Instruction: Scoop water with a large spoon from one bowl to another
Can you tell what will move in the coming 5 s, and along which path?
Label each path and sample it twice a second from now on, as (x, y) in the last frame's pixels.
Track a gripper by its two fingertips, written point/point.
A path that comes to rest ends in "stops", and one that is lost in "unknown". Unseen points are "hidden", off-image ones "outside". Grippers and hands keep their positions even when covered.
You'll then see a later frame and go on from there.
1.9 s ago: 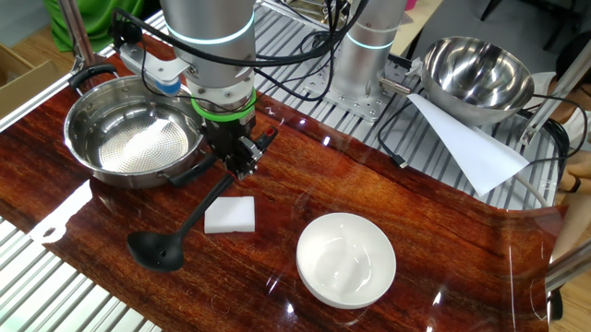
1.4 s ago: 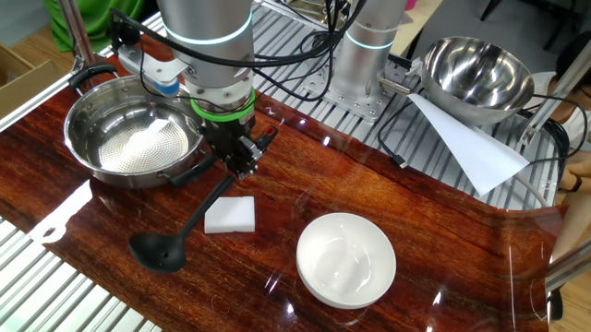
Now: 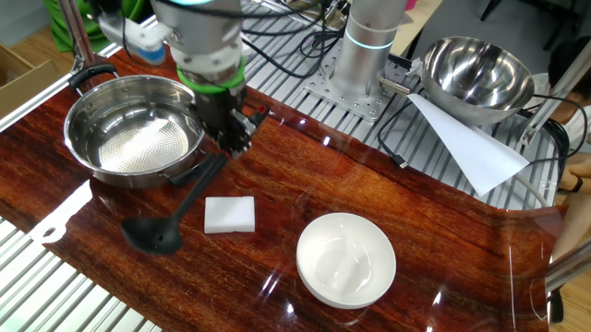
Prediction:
black ladle: (187, 193) (183, 167) (179, 138) (177, 117) (177, 112) (176, 110) (177, 111) (174, 117) stops
black robot gripper: (236, 155)/(222, 147) (233, 130)/(218, 123) (224, 103)/(210, 96) (219, 87)/(205, 79) (217, 82)/(204, 75) (217, 79)/(203, 73) (217, 81)/(203, 74) (217, 83)/(203, 76) stops

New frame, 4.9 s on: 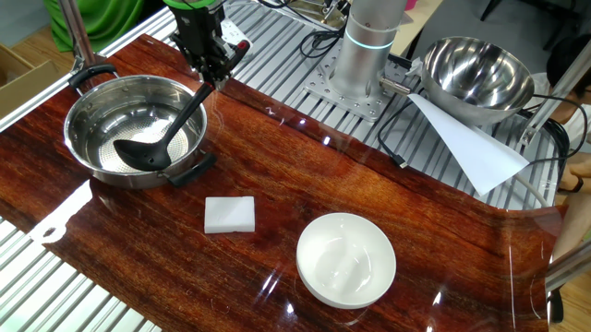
black ladle: (174, 116) (173, 115) (173, 115) (173, 114) (171, 112) (166, 106) (162, 97) (163, 81) (165, 69) (165, 59) (166, 57)
black robot gripper: (220, 87)/(206, 79) (220, 87)/(206, 79) (220, 87)/(206, 79) (220, 87)/(206, 79) (218, 84)/(204, 77) (212, 78)/(198, 71) (207, 70)/(193, 62) (206, 55)/(192, 49) (206, 44)/(193, 37) (205, 36)/(192, 29) (205, 35)/(192, 28)

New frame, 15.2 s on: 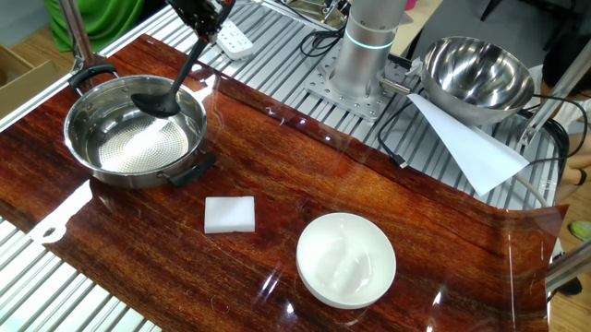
black ladle: (178, 65) (172, 72) (166, 78) (161, 88) (158, 96) (158, 100) (157, 104) (155, 110) (154, 114) (152, 117) (150, 119)
black robot gripper: (212, 42)/(199, 36) (206, 47)/(194, 41) (200, 52)/(188, 46) (194, 61)/(183, 54) (191, 68)/(180, 62) (191, 72)/(180, 66) (189, 77)/(178, 71) (188, 84)/(177, 77) (187, 89)/(176, 82) (187, 92)/(176, 86) (184, 94)/(174, 87)

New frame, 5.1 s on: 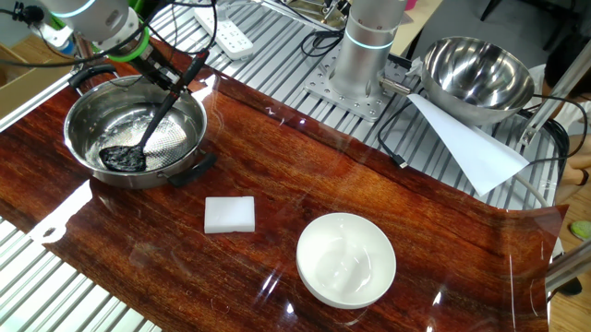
black ladle: (150, 119) (149, 113) (149, 107) (151, 100) (152, 96) (152, 93) (154, 94) (155, 95) (157, 94) (157, 100) (153, 103)
black robot gripper: (184, 94)/(174, 88) (184, 87)/(174, 81) (183, 80)/(173, 74) (186, 74)/(175, 67) (188, 70)/(177, 63) (189, 67)/(178, 61) (188, 68)/(177, 61) (187, 68)/(176, 62) (187, 67)/(176, 62) (187, 74)/(176, 68) (185, 78)/(174, 73)

